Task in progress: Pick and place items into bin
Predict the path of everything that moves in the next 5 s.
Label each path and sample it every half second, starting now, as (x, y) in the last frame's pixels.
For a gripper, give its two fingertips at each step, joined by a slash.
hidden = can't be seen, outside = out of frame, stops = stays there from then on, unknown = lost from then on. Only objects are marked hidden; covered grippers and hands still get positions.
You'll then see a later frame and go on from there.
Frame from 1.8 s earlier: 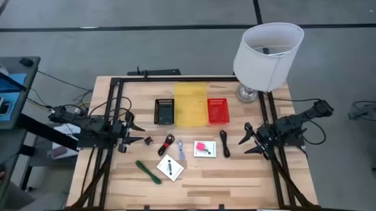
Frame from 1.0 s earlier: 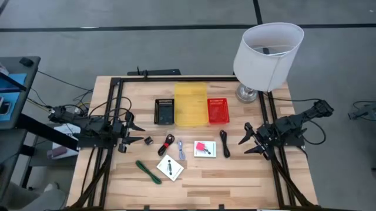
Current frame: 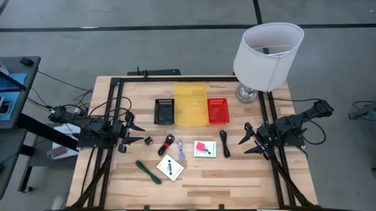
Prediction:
robot's left gripper: (145, 132)/(144, 138) (145, 132)/(144, 138) (145, 132)/(144, 138) (145, 132)/(144, 138) (145, 129)/(144, 136) (140, 112)/(141, 118) (144, 114)/(146, 119) (145, 120)/(147, 125) (143, 123)/(147, 131) (142, 129)/(146, 138) (144, 134)/(147, 143)

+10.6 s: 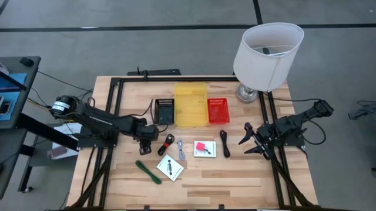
robot's left gripper: (148, 137)/(149, 142) (153, 122)/(154, 128) (161, 106)/(161, 111) (163, 99)/(163, 105) (163, 97)/(163, 103) (160, 105)/(161, 112) (152, 121)/(153, 128) (146, 127)/(147, 133) (151, 124)/(152, 131) stops
robot's right gripper: (244, 153)/(238, 145) (244, 153)/(238, 145) (244, 153)/(238, 145) (244, 153)/(238, 145) (244, 153)/(238, 145) (244, 153)/(238, 145) (244, 153)/(238, 145) (244, 153)/(238, 145) (244, 153)/(238, 145) (256, 144)/(249, 136) (262, 138)/(256, 128)

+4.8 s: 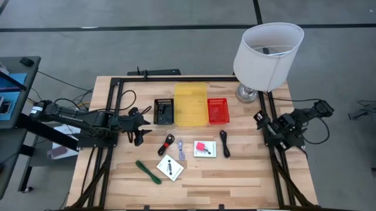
robot's right gripper: (264, 139)/(257, 130) (246, 124)/(245, 115) (236, 127)/(236, 118) (229, 130)/(230, 122) (221, 137)/(222, 129) (213, 141)/(216, 134) (207, 147)/(209, 139) (203, 151)/(205, 143) (200, 151)/(203, 143) stops

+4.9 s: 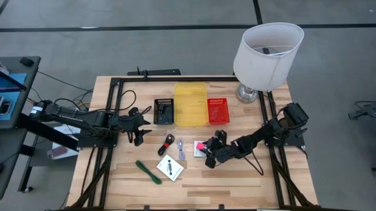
pink charger plug: (201, 147) (201, 147) (201, 147) (201, 147) (198, 147) (191, 144) (186, 140) (185, 140) stops
robot's left gripper: (150, 124)/(152, 130) (150, 124)/(152, 130) (150, 124)/(152, 130) (150, 124)/(152, 130) (153, 123)/(155, 129) (157, 120)/(158, 127) (158, 114)/(161, 120) (161, 117)/(164, 122) (166, 124)/(168, 130) (167, 124)/(170, 131) (167, 128)/(170, 132)
robot's right gripper: (200, 150)/(202, 144) (200, 150)/(202, 144) (200, 150)/(202, 144) (200, 150)/(202, 145) (199, 150)/(201, 145) (191, 147)/(192, 141) (185, 143)/(186, 137) stops

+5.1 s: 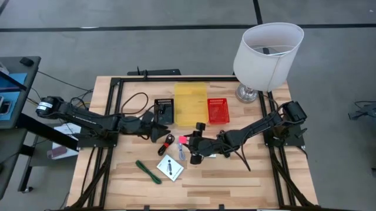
pink charger plug: (183, 140) (180, 139) (178, 137) (177, 133) (177, 131) (178, 132) (178, 132) (178, 127) (173, 114) (164, 108) (161, 105)
robot's left gripper: (168, 128)/(170, 131) (170, 127)/(171, 129) (170, 126)/(172, 128) (173, 126)/(174, 128) (179, 133)/(181, 135) (179, 133)/(180, 135) (179, 134)/(180, 136) (179, 128)/(180, 130) (170, 114)/(173, 116) (162, 108)/(165, 111) (159, 104)/(162, 107)
robot's right gripper: (183, 143)/(184, 137) (180, 143)/(181, 136) (178, 140)/(178, 134) (177, 135)/(178, 129) (178, 136)/(179, 129) (178, 136)/(179, 129) (179, 138)/(179, 129) (189, 132)/(191, 124) (198, 130)/(201, 122) (200, 130)/(203, 122) (200, 128)/(203, 120)

